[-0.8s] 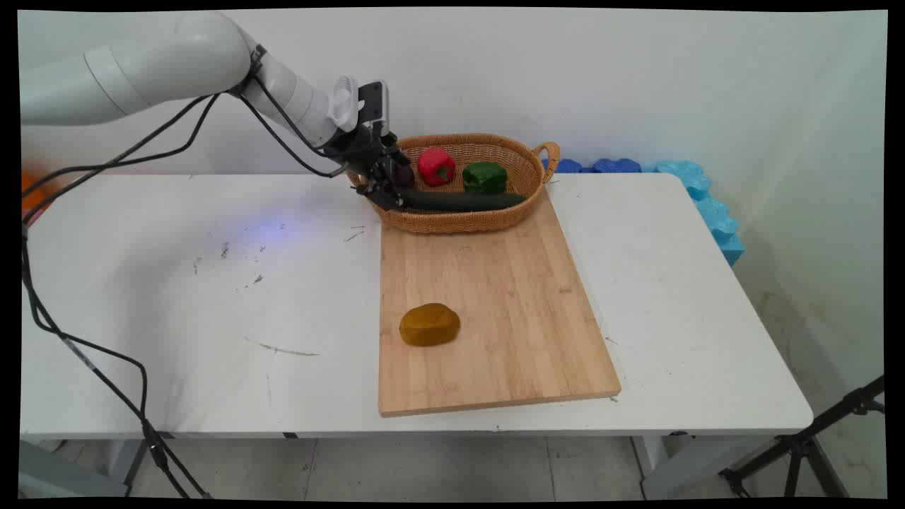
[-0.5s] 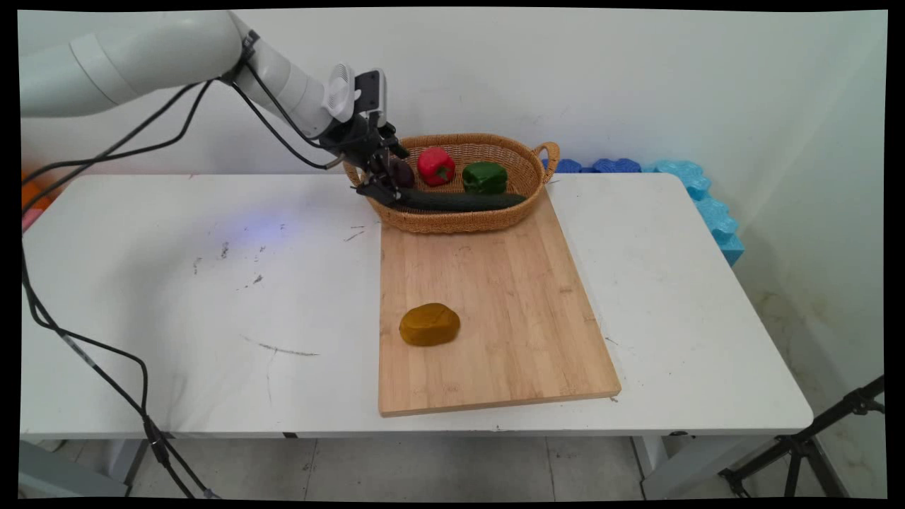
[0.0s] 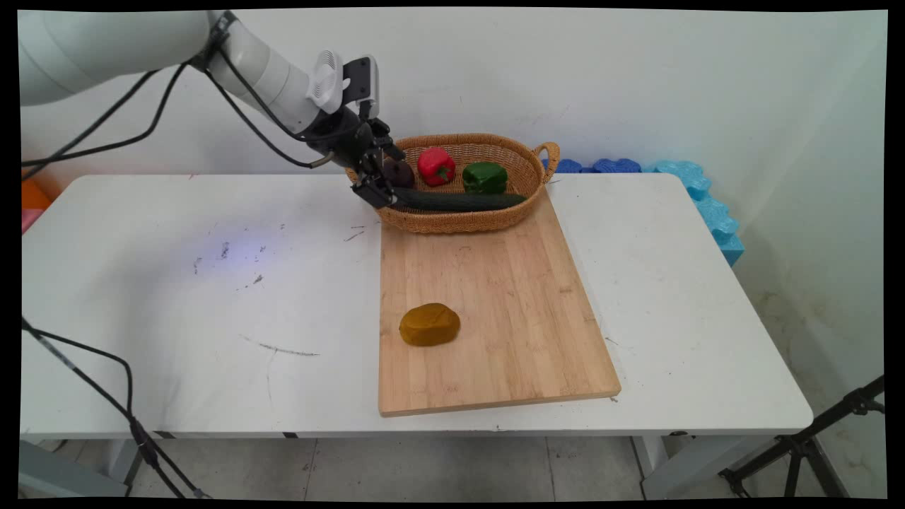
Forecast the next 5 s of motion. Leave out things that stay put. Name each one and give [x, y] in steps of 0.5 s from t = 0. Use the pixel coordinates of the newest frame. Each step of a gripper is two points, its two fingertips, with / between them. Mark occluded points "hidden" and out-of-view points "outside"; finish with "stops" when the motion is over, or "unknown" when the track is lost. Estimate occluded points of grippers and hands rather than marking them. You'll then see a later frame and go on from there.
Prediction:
yellow-brown potato: [430, 324] [430, 324] [430, 324] [430, 324] [431, 323] [435, 322] [441, 281] [441, 225] [440, 181] [439, 169] [436, 184]
black robot gripper: [394, 202]/[403, 156] [406, 239]/[404, 192] [421, 281]/[409, 233] [432, 319]/[418, 271] [437, 342]/[424, 298] [442, 334]/[430, 306] [448, 293]/[434, 264] [448, 235]/[435, 208] [445, 189]/[434, 164] [450, 176]/[439, 153] [454, 184]/[441, 150]

